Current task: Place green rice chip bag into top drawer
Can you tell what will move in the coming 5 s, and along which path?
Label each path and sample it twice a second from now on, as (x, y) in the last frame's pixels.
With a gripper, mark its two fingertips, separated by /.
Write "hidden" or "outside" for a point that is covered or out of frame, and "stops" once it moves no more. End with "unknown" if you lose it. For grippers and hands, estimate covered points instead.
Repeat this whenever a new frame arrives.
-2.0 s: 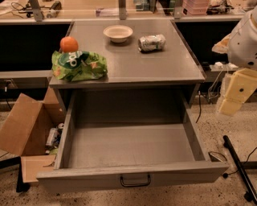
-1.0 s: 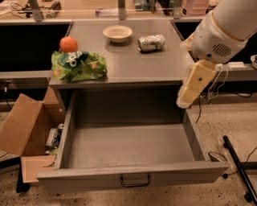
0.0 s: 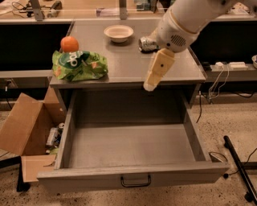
green rice chip bag: (80, 66) (80, 66) (80, 66) (80, 66) (77, 66) (73, 65) (70, 64) (70, 65) (74, 64) (79, 64) (83, 64)
yellow two-finger gripper: (148, 89)/(148, 39) (129, 73)/(130, 29) (110, 67)/(109, 33) (104, 73)/(105, 39) (101, 73)/(101, 46) (97, 70)/(97, 52) (94, 66)/(94, 56) (92, 62)/(92, 54) (93, 58)/(92, 50) (95, 50)/(94, 44) (97, 40)/(95, 37)

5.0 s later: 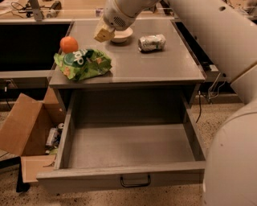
green rice chip bag: (83, 64) (83, 64) (83, 64) (83, 64) (83, 64) (83, 64) (84, 65) (84, 64) (86, 62) (89, 69) (92, 76)
yellow two-finger gripper: (97, 40)/(95, 37) (96, 40)/(94, 37) (97, 40)/(95, 37) (95, 47)/(93, 37) (89, 65)/(89, 35) (88, 73)/(87, 41) (88, 75)/(88, 56) (90, 72)/(90, 61) (93, 69)/(92, 60) (96, 76)/(95, 66) (98, 82)/(97, 72)

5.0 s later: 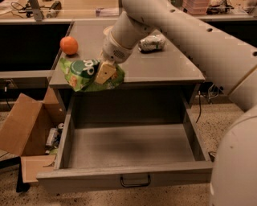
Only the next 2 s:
green rice chip bag: (92, 76) (100, 95) (112, 117) (122, 127) (126, 130)
yellow two-finger gripper: (98, 82)/(97, 72) (105, 102)/(104, 91) (115, 123)/(114, 112) (124, 133)/(123, 123) (127, 136)/(126, 126)

